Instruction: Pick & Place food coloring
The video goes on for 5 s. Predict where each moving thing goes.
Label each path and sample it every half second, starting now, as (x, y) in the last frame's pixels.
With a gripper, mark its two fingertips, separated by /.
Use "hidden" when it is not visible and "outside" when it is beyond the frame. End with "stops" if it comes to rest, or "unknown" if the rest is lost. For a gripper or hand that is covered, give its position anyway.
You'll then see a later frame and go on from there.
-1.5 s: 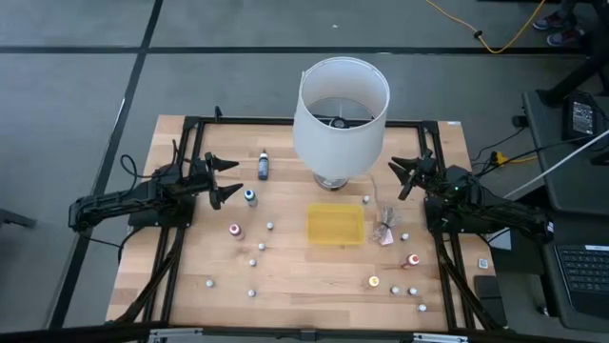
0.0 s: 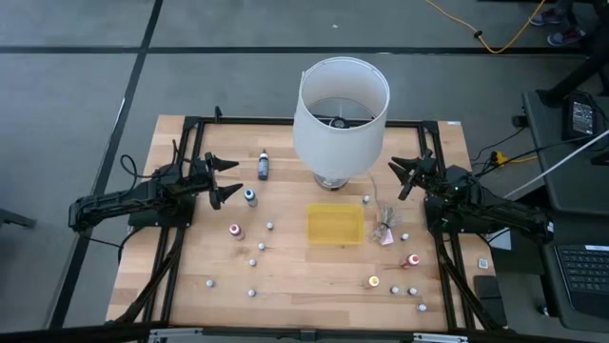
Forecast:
robot's right gripper: (389, 163)/(392, 158) (389, 163)/(392, 158) (389, 163)/(392, 158) (389, 163)/(392, 158) (389, 164)/(391, 160) (399, 148)/(401, 143) (405, 144)/(406, 139) (405, 162)/(410, 152) (409, 191)/(415, 181) (409, 211)/(415, 198) (385, 218)/(393, 204)

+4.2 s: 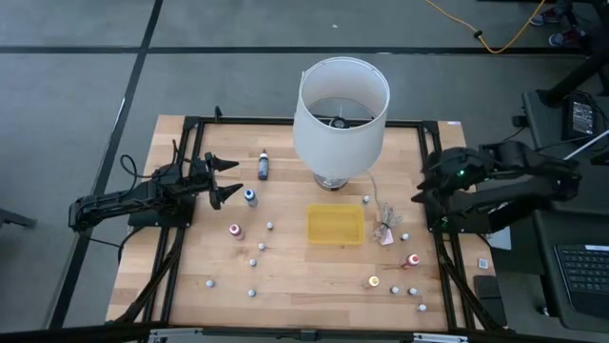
robot's right gripper: (411, 201)/(418, 190) (400, 216)/(406, 202) (379, 212)/(390, 199) (372, 205)/(385, 196) (368, 200)/(379, 191) (365, 203)/(374, 192) (366, 203)/(373, 190) (364, 203)/(368, 190) (364, 205)/(367, 192) stops

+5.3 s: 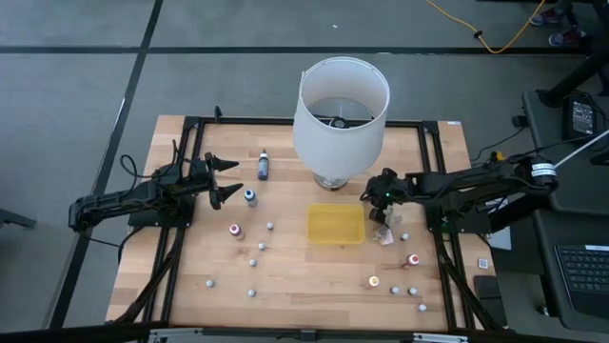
small white-capped bottle: hidden hidden hidden (367, 212) hidden hidden hidden hidden (349, 241) stops
robot's right gripper: (365, 199)/(367, 196) (372, 190)/(373, 186) (377, 197)/(378, 193) (364, 219)/(365, 216) (355, 232)/(356, 229) (349, 237)/(351, 233) (349, 236)/(350, 232) (347, 242)/(349, 236) (352, 237)/(355, 226) (377, 222)/(385, 216) (398, 230)/(414, 227)

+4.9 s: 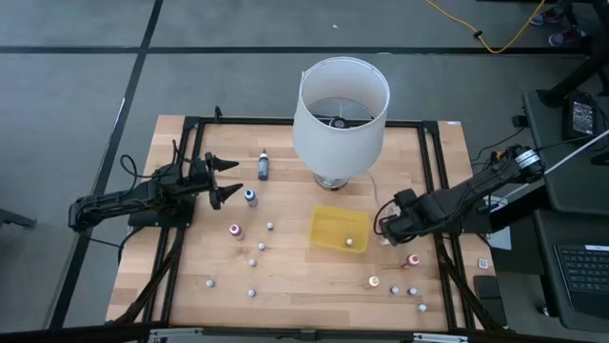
robot's right gripper: (396, 226)/(411, 223) (398, 234)/(412, 232) (396, 238)/(410, 236) (400, 237)/(406, 236) (403, 238)/(407, 236) (390, 236)/(393, 232) (368, 240)/(369, 235) (360, 242)/(361, 238) (359, 244)/(360, 239) (358, 246)/(359, 241) (356, 245)/(358, 235)

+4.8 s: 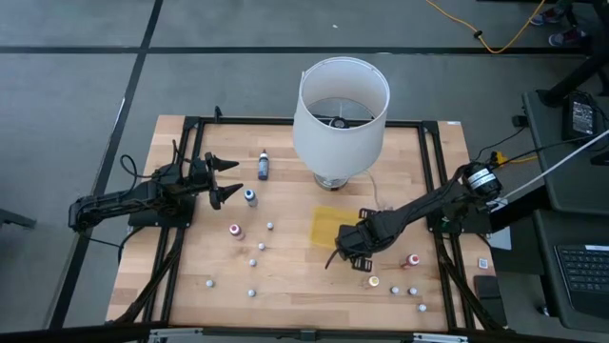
robot's right gripper: (358, 248)/(359, 239) (359, 245)/(361, 234) (383, 265)/(383, 245) (407, 295)/(403, 274) (400, 305)/(395, 285) (398, 299)/(393, 280) (396, 296)/(392, 282) (395, 290)/(394, 286) (398, 277)/(396, 273) (365, 250)/(364, 246) (341, 245)/(340, 240)

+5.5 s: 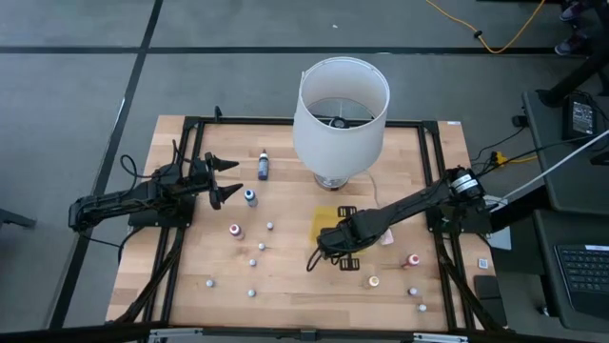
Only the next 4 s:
robot's right gripper: (342, 242)/(342, 238) (343, 243)/(343, 239) (343, 246)/(343, 239) (343, 245)/(343, 238) (344, 239)/(345, 231) (360, 257)/(366, 242) (393, 292)/(402, 277) (414, 295)/(427, 284) (406, 295)/(420, 287)

